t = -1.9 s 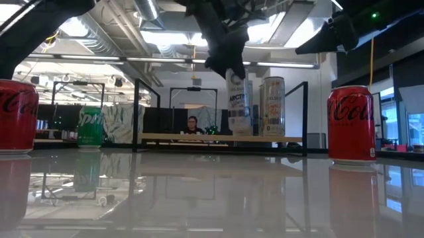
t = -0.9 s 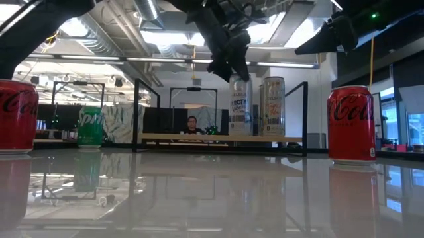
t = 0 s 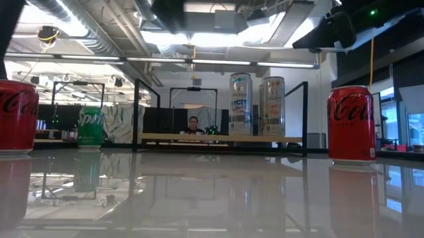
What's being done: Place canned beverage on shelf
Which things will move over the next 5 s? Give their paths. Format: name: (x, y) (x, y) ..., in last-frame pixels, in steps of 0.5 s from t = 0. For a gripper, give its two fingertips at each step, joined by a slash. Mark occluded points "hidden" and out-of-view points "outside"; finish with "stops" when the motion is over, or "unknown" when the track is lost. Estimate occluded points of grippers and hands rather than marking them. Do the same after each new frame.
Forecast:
robot's left gripper: (174, 34)/(182, 28) (116, 39)/(128, 38) (94, 82)/(108, 88) (91, 97)/(106, 105) (89, 106)/(103, 115) (92, 109)/(106, 116) (92, 103)/(106, 109) (87, 102)/(102, 110) (87, 106)/(102, 113) (90, 108)/(106, 113) (92, 101)/(106, 106)

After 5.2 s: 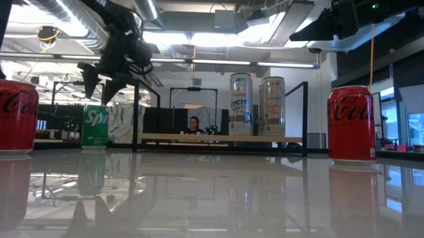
green Sprite can: (95, 128) (97, 127) (103, 138) (103, 138) (103, 138) (102, 138) (104, 138) stops
robot's left gripper: (89, 99)/(104, 105) (90, 107)/(106, 111) (91, 108)/(106, 112) (100, 107)/(109, 112) (98, 119)/(104, 123) (100, 128)/(102, 132) (103, 129)/(105, 132) (106, 128)/(109, 133) (107, 126)/(110, 133) (102, 130)/(105, 138) (100, 136)/(105, 145)
robot's right gripper: (290, 39)/(290, 39) (290, 37)/(290, 37) (289, 37)/(289, 37) (289, 36)/(289, 36) (289, 36)/(289, 36) (289, 34)/(289, 34) (289, 34)/(289, 34) (288, 32)/(288, 32) (281, 35)/(281, 35) stops

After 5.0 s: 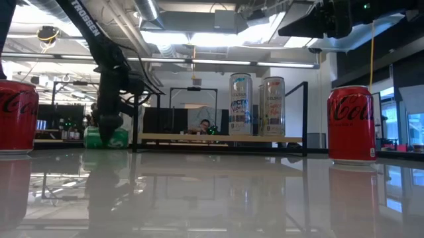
green Sprite can: (106, 138) (109, 135) (112, 118) (123, 71) (149, 16) (168, 14) (186, 50) (185, 77) (184, 104) (182, 115) (179, 115)
robot's left gripper: (100, 136)/(105, 145) (99, 140)/(102, 148) (105, 120)/(110, 127) (116, 82)/(124, 86) (156, 30)/(156, 17) (180, 29)/(175, 9) (202, 80)/(201, 64) (206, 125)/(209, 118) (203, 138)/(206, 134) (202, 138)/(206, 135) (191, 108)/(190, 98)
robot's right gripper: (279, 33)/(279, 33) (279, 33)/(279, 33) (279, 33)/(279, 33) (279, 33)/(279, 32) (277, 25)/(277, 25) (271, 25)/(270, 25) (257, 50)/(257, 51) (247, 82)/(247, 82) (231, 90)/(231, 91) stops

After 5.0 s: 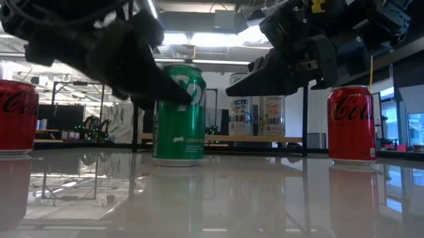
green Sprite can: (180, 115) (173, 116) (172, 116) (172, 116) (172, 116) (172, 116) (172, 116) (174, 114) (176, 111) (195, 81) (207, 81)
robot's left gripper: (192, 111)/(191, 102) (169, 95)/(167, 86) (168, 46)/(165, 20) (173, 44)/(167, 11) (178, 48)/(174, 11) (186, 66)/(199, 42) (172, 81)/(188, 64) (175, 99)/(192, 86) (182, 98)/(189, 89) (209, 37)/(214, 28) (209, 68)/(214, 65)
robot's right gripper: (230, 91)/(230, 91) (230, 91)/(230, 91) (230, 91)/(230, 91) (230, 91)/(230, 91) (230, 90)/(229, 90) (230, 91)/(230, 92) (231, 93)/(231, 93) (231, 93)/(231, 93) (232, 92)/(232, 92) (284, 31)/(284, 31) (312, 30)/(312, 30)

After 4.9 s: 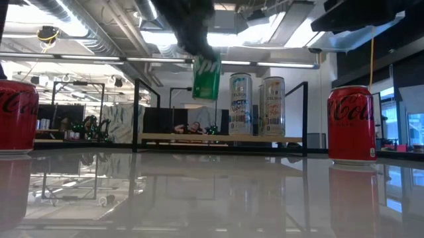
green Sprite can: (207, 77) (212, 110) (213, 112) stops
robot's left gripper: (210, 62)/(215, 60) (215, 97)/(218, 96) (217, 98)/(219, 97) (213, 102)/(217, 99) (218, 101)/(221, 98) (216, 95)/(221, 92) (196, 70)/(198, 62) (186, 32)/(184, 22) (186, 30)/(184, 20) stops
robot's right gripper: (313, 29)/(312, 29) (308, 35)/(308, 35) (308, 35)/(308, 35) (307, 35)/(307, 35) (307, 35)/(307, 35) (307, 35)/(307, 35) (302, 37)/(302, 37) (292, 33)/(293, 33) (310, 57)/(310, 56) (326, 89)/(334, 86) (322, 101)/(336, 97)

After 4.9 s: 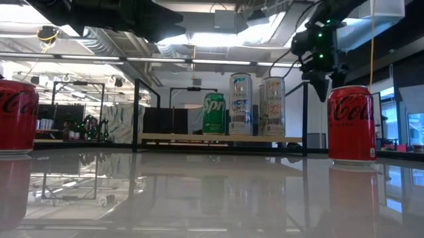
robot's right gripper: (322, 100)/(336, 96) (328, 105)/(339, 100) (333, 119)/(343, 112) (336, 122)/(345, 115) (333, 121)/(339, 116) (328, 118)/(331, 113) (331, 109)/(337, 105) (331, 115)/(338, 112) (331, 120)/(338, 116) (328, 118)/(333, 115) (327, 110)/(332, 107)

